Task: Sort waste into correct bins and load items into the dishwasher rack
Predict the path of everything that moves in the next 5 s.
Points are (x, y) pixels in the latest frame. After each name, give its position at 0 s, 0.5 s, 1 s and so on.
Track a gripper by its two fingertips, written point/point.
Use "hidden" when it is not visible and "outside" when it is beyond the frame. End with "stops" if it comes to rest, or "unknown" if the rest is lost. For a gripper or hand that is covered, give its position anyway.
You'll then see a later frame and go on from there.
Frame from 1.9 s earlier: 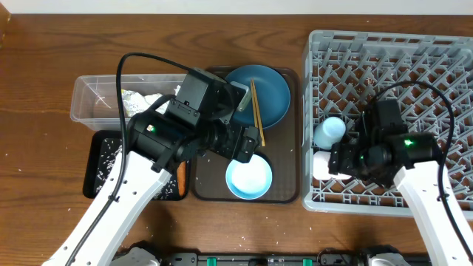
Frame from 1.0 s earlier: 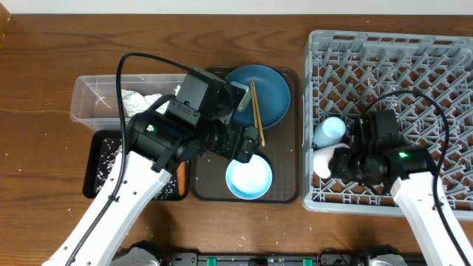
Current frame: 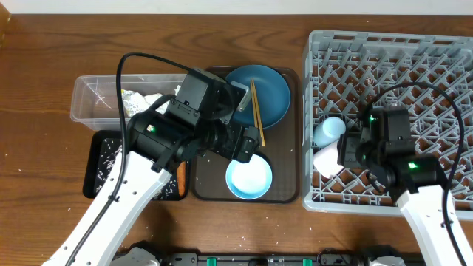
robot's right gripper: (339, 144)/(363, 145) (323, 151)/(347, 149) (321, 165)/(343, 162) (315, 157)/(336, 152) (312, 162)/(334, 161) (303, 158)/(326, 155) (294, 162)/(316, 156) (295, 146)/(320, 141) (298, 141)/(313, 139) (309, 145)/(314, 144) (315, 148)/(319, 147)

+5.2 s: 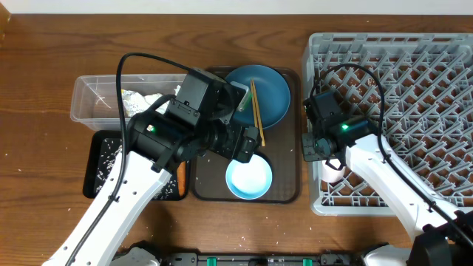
wooden chopstick: (259, 112) (259, 112) (259, 112) (259, 112) (259, 112) (259, 112) (258, 112) (259, 112) (286, 110) (346, 104) (377, 107)
wooden chopstick: (255, 113) (255, 113) (255, 113) (255, 113) (255, 113) (255, 113) (253, 113) (245, 112) (246, 113) stops
robot's left gripper: (224, 128)/(259, 142) (224, 128)/(259, 142) (224, 128)/(259, 142) (225, 125)/(260, 139) (166, 113)/(205, 113) (149, 114)/(188, 110) stops
robot's right gripper: (315, 148)/(319, 147) (320, 135)/(332, 134) (303, 127)/(332, 124) (294, 135)/(332, 131) (267, 141)/(292, 134) (262, 127)/(273, 125) (258, 131)/(268, 130) (263, 131)/(264, 131) (279, 129)/(279, 129) (362, 138)/(362, 138) (381, 134)/(381, 134)

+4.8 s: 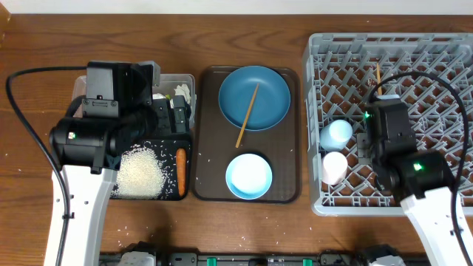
wooden chopstick: (381, 101) (370, 116) (359, 130) hidden (354, 136) stops
wooden chopstick: (248, 115) (248, 115) (248, 115) (248, 115) (248, 115) (248, 115) (248, 115) (248, 115) (242, 112) (298, 102) (363, 90)
robot's right gripper: (383, 136)/(383, 136) (364, 137)/(390, 133) (319, 120)/(351, 113) (260, 117)/(287, 120) (229, 133)/(251, 140) (231, 138)/(243, 142) (229, 145)/(238, 147) (237, 144)/(242, 146) (241, 147)/(241, 147) (277, 151)/(277, 151) (382, 146)/(382, 146)

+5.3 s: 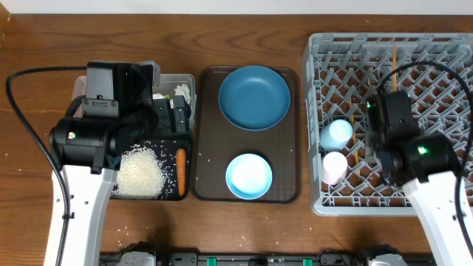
pale pink cup: (334, 168) (334, 168) (334, 168) (334, 168) (334, 168) (334, 168) (334, 168) (334, 168) (331, 166) (326, 163) (326, 163)
light blue cup: (336, 135) (336, 135) (336, 135) (336, 135) (336, 135) (336, 135) (336, 135) (336, 135) (334, 133) (329, 129) hidden
wooden chopstick: (394, 83) (381, 95) (375, 100) (373, 100) (371, 97) (365, 88) (365, 95) hidden hidden (349, 108) (349, 108)
robot's right gripper: (394, 140)/(394, 140) (383, 136)/(383, 136) (377, 136)/(377, 136) (377, 136)/(377, 136) (379, 128)/(379, 128) (372, 124)/(372, 124) (374, 128)/(375, 128) (363, 130)/(382, 127) (320, 138)/(337, 137) (278, 155)/(291, 151) (296, 128)/(296, 128)

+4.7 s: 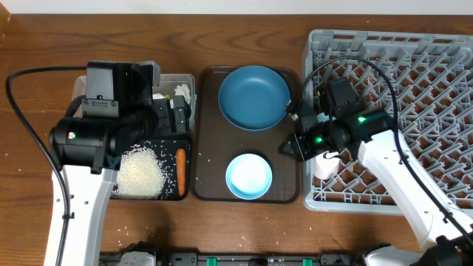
robot's right gripper: (281, 148)/(284, 147) (311, 126)/(311, 126) (327, 130)/(327, 130) (331, 130)/(331, 130) (336, 121)/(336, 121) (334, 130)/(334, 130) (343, 126)/(344, 126) (316, 139)/(328, 139) (307, 141)/(318, 140) (309, 142)/(311, 142) (313, 145)/(313, 145)

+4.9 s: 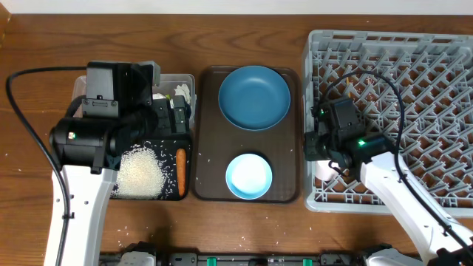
grey dishwasher rack: (394, 123) (398, 120) (399, 120) stops
pale pink cup: (327, 165) (338, 166) (340, 166) (342, 165) (345, 164) (346, 164) (346, 165) (346, 165) (346, 165) hidden hidden
wooden chopstick: (349, 108) (356, 108) (358, 108) (359, 107) (361, 107) (361, 106) hidden hidden (361, 106) stops
small light blue bowl: (249, 177) (249, 177) (249, 177) (249, 177) (249, 177) (249, 177) (249, 177) (249, 177) (249, 177) (275, 154) (302, 131)
robot's right gripper: (311, 144)/(312, 144) (322, 144)/(322, 144) (325, 144)/(325, 144) (325, 143)/(325, 143) (327, 141)/(327, 141) (329, 141)/(339, 141) (307, 122)/(319, 121) (244, 159)/(255, 153) (222, 196)/(233, 187) (231, 189)/(231, 189) (287, 143)/(287, 143)

